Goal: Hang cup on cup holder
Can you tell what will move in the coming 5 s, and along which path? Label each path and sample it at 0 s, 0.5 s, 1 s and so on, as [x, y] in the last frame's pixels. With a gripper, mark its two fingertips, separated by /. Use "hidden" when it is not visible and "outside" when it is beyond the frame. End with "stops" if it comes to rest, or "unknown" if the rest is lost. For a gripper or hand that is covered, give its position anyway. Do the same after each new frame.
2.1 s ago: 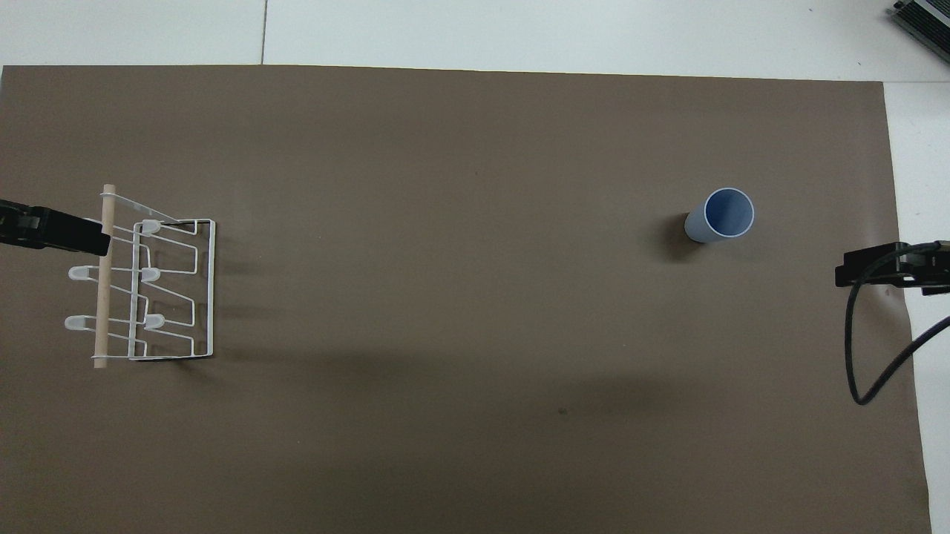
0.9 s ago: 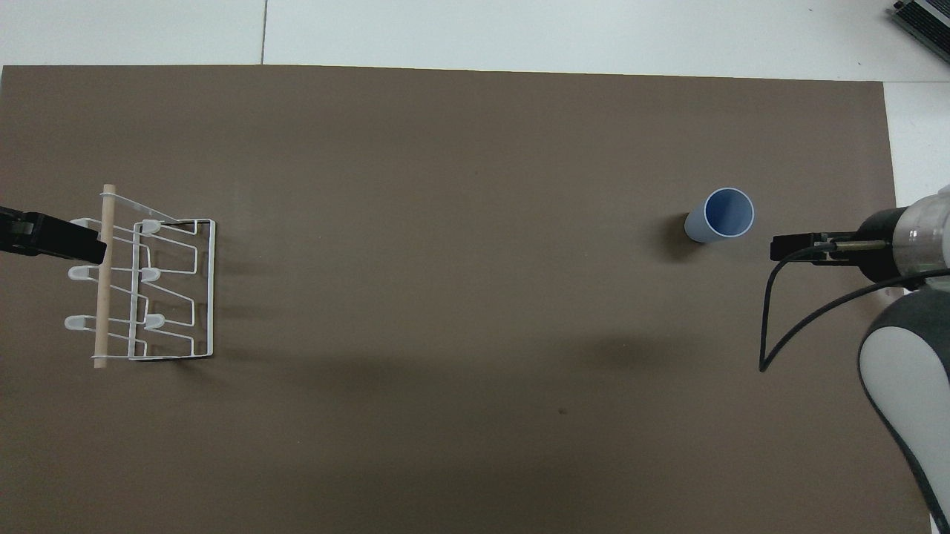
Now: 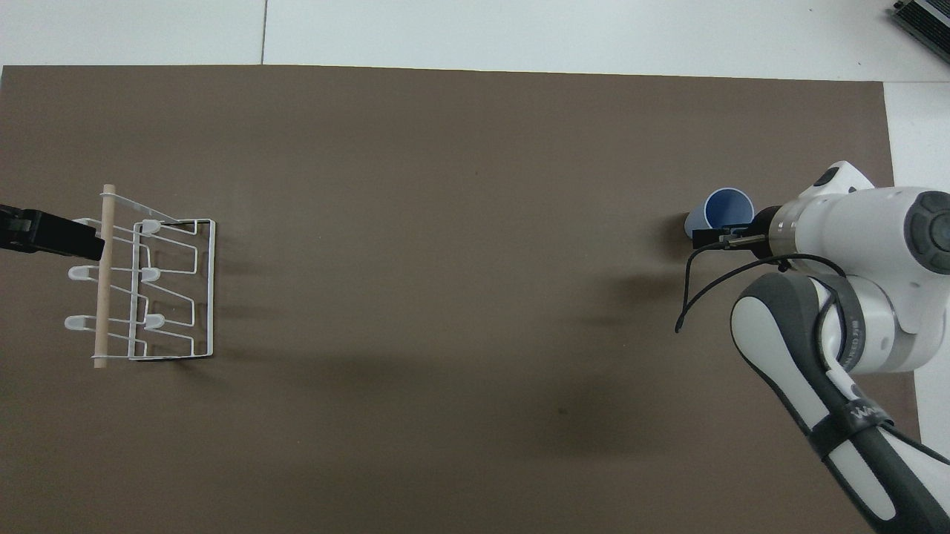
robot's right gripper: [753, 234]/[697, 238] [743, 231]/[688, 235] [737, 229]/[684, 232] [740, 221]/[687, 225] [744, 205]/[688, 210] [728, 201]/[672, 207] [723, 204]/[670, 209] [715, 209]/[671, 213] [694, 212]/[686, 212] [695, 209]/[692, 210] [699, 217]/[696, 218]

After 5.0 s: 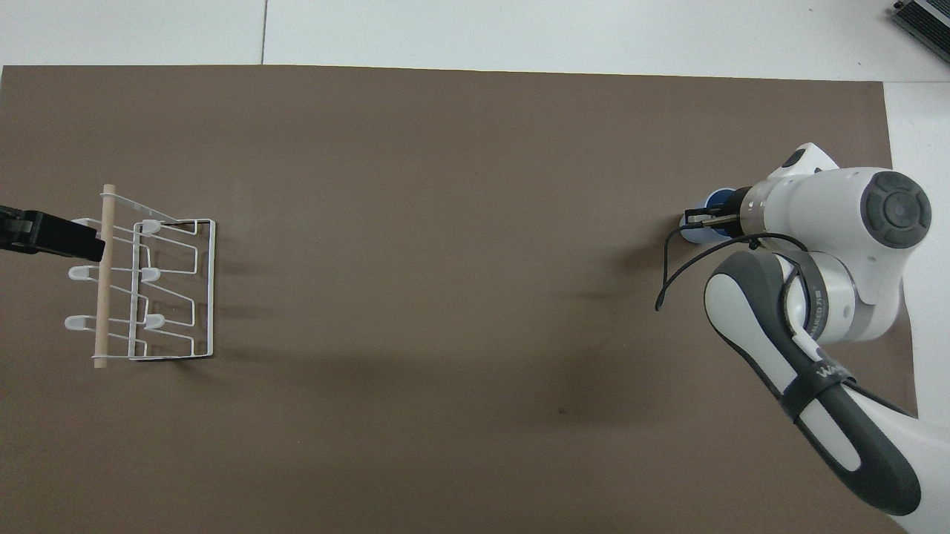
blue plastic cup: [717, 217] [748, 237] [776, 253] [719, 246] [596, 245] [485, 264] [370, 273] [312, 274] [295, 277] stops
robot's left gripper: [85, 248]/outside [86, 248]/outside [89, 248]/[3, 237] [92, 256]/[6, 245] [98, 260]/[13, 247] [107, 278]/[40, 232] [153, 294]/[119, 219] [166, 305]/[164, 222] [206, 307]/[215, 222] [249, 307]/[259, 223] [274, 319]/[282, 239]
robot's right gripper: [698, 216]/[695, 216] [731, 239]/[727, 240] [770, 250]/[766, 250] [708, 238]/[705, 238] [586, 234]/[583, 234] [484, 240]/[481, 237] [384, 239]/[382, 235] [336, 240]/[336, 235] [323, 247]/[323, 243] stops

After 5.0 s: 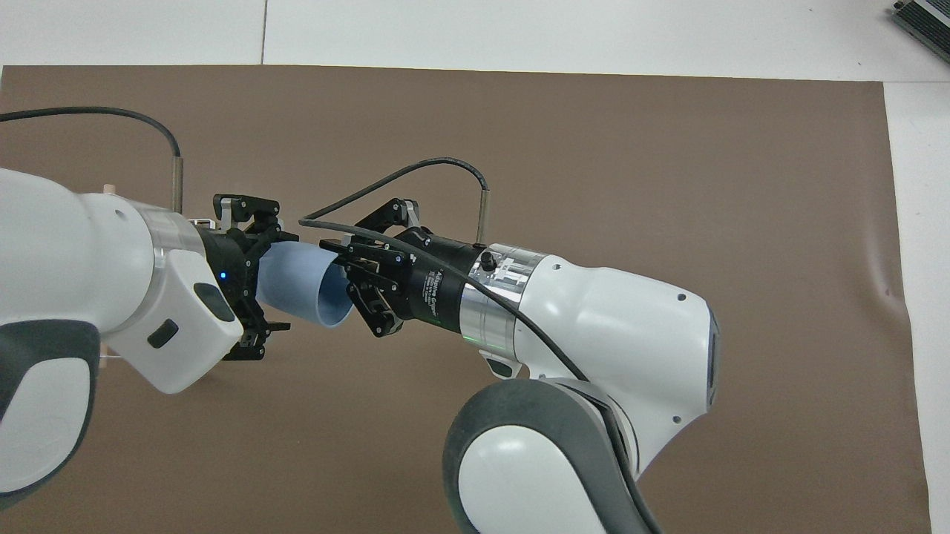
blue plastic cup: [297, 280] [297, 283] [297, 283] [295, 283] [272, 274] [204, 267] [119, 265] [77, 264] hidden hidden hidden
robot's left gripper: [272, 320]/[280, 238] [283, 310]/[289, 244] [283, 311]/[289, 245] [278, 311]/[283, 245] [258, 304]/[262, 238] [178, 291]/[180, 224] [72, 307]/[66, 237] [4, 310]/outside outside [24, 273]/[23, 208] [59, 259]/[61, 199]
robot's right gripper: [323, 250]/[324, 245] [323, 254]/[323, 249] [323, 254]/[323, 249] [326, 269]/[334, 223] [370, 236]/[407, 169] [398, 216]/[444, 151] [413, 216]/[458, 156] [424, 221]/[468, 164] [432, 220]/[474, 160] [463, 233]/[487, 163] [521, 220]/[520, 155]

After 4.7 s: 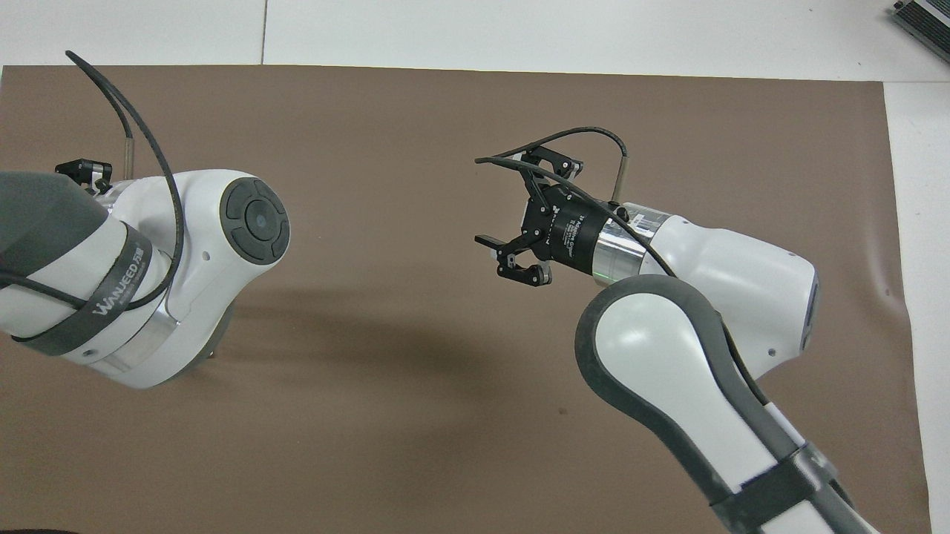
robot's left gripper: [36, 264]/[36, 201] [70, 253]/[72, 195] [76, 231]/[81, 175] [76, 221]/[80, 167] [80, 223]/[84, 165] [81, 227]/[84, 159] [99, 258]/[88, 189] [139, 280]/[111, 214] [147, 300]/[96, 249] [128, 302]/[59, 269] [85, 304]/[9, 274]
robot's right gripper: [478, 235]/[494, 164] [560, 203]/[547, 147] [682, 188]/[631, 176] [741, 211]/[679, 225] [756, 278]/[689, 286] [763, 279]/[698, 281] [772, 292]/[706, 288] [793, 291]/[724, 285] stops

